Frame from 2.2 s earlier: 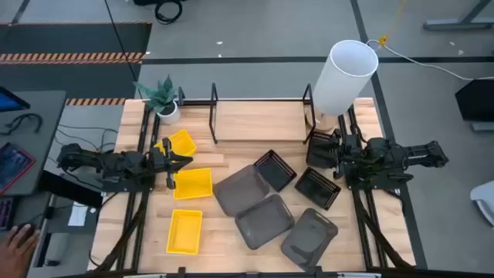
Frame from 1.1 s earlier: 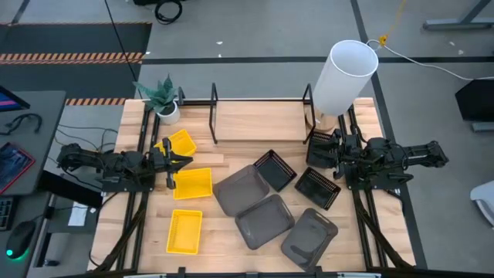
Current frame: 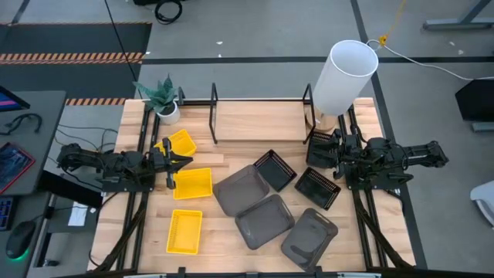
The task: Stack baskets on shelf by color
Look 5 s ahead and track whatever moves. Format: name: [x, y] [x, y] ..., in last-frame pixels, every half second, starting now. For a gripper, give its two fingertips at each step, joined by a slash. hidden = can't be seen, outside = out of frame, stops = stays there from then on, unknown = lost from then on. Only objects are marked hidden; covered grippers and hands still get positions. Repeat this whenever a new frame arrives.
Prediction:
robot's left gripper: [192, 158]/[192, 160] [192, 159]/[192, 160] [191, 156]/[191, 157] [190, 152]/[190, 153] [187, 161]/[188, 163] [182, 154]/[186, 156] [184, 154]/[188, 158] [185, 153]/[189, 156] [181, 151]/[184, 155] [180, 155]/[183, 159] [179, 157]/[182, 160]

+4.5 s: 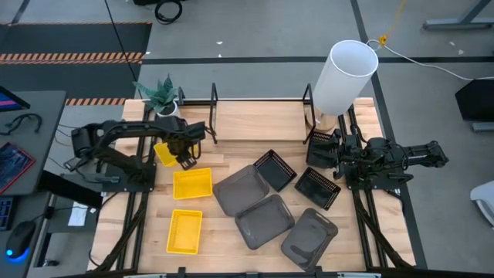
yellow basket: [174, 150] [174, 151] [174, 153] [179, 164] [183, 174] [187, 179] [190, 180] stops
robot's left gripper: [180, 155]/[183, 159] [179, 157]/[182, 160] [180, 164]/[180, 164] [182, 161]/[182, 161] [191, 183]/[192, 183] [189, 194]/[189, 194] stops

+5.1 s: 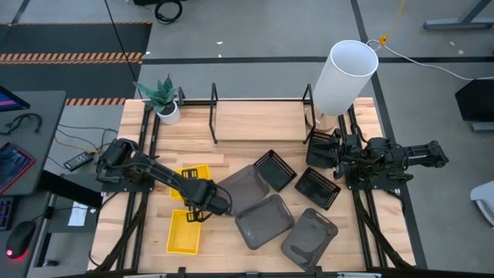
yellow basket: [184, 232] [184, 232] [184, 232] [184, 232] [184, 232] [180, 232] [177, 230] [180, 203] [183, 176] [186, 178] [188, 180]
robot's left gripper: [190, 195]/[190, 196] [187, 197]/[189, 207] [188, 237]/[192, 243] [186, 239]/[194, 246] [194, 233]/[202, 236] [193, 238]/[196, 239] [191, 246]/[192, 246] [186, 208]/[186, 208] [187, 190]/[187, 190] [193, 193]/[193, 193] [192, 194]/[192, 195]

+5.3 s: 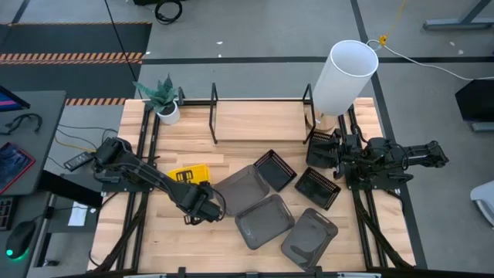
yellow basket: [190, 182] [187, 184] [187, 184] [187, 185] [187, 186] [182, 186] [179, 183] [179, 183] [178, 184] [177, 185] [191, 171]
yellow basket: [190, 183] [187, 185] [187, 185] [187, 185] [187, 187] [182, 187] [179, 184] [179, 184] [178, 185] [177, 185] [191, 172]
yellow basket: [189, 181] [187, 183] [187, 183] [187, 184] [187, 186] [181, 185] [178, 182] [178, 183] [178, 183] [177, 184] [191, 170]
robot's left gripper: [189, 196]/[189, 196] [187, 193]/[189, 199] [191, 193]/[194, 200] [194, 195]/[197, 202] [181, 197]/[180, 202] [166, 194]/[165, 195] [177, 191]/[179, 201] [186, 187]/[195, 192] [192, 190]/[199, 194] [194, 192]/[198, 195] [199, 187]/[199, 187]

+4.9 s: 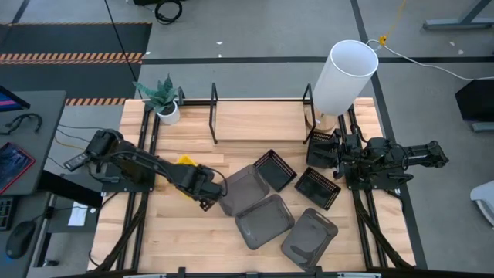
yellow basket: [186, 177] [211, 148] [232, 121] [235, 117] [231, 119] stops
yellow basket: [186, 178] [211, 149] [232, 122] [235, 118] [231, 120] stops
yellow basket: [186, 176] [211, 148] [232, 120] [235, 117] [231, 118] stops
robot's left gripper: [198, 191]/[199, 192] [219, 172]/[219, 172] [234, 142]/[234, 142] [236, 135]/[236, 135] [229, 133]/[230, 138] [226, 129]/[228, 138] [234, 127]/[236, 135] [253, 134]/[255, 141] [251, 124]/[254, 131] [247, 115]/[250, 122] [245, 115]/[248, 121]

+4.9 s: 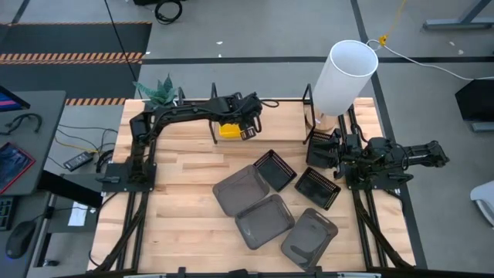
robot's left gripper: [247, 114]/[249, 121] [242, 115]/[244, 122] [246, 106]/[249, 111] [238, 96]/[240, 99] [239, 99]/[241, 101] [242, 109]/[242, 110] [223, 130]/[223, 131] [197, 140]/[197, 140] [187, 151]/[187, 151] [189, 155]/[189, 156] [189, 156]/[189, 157]

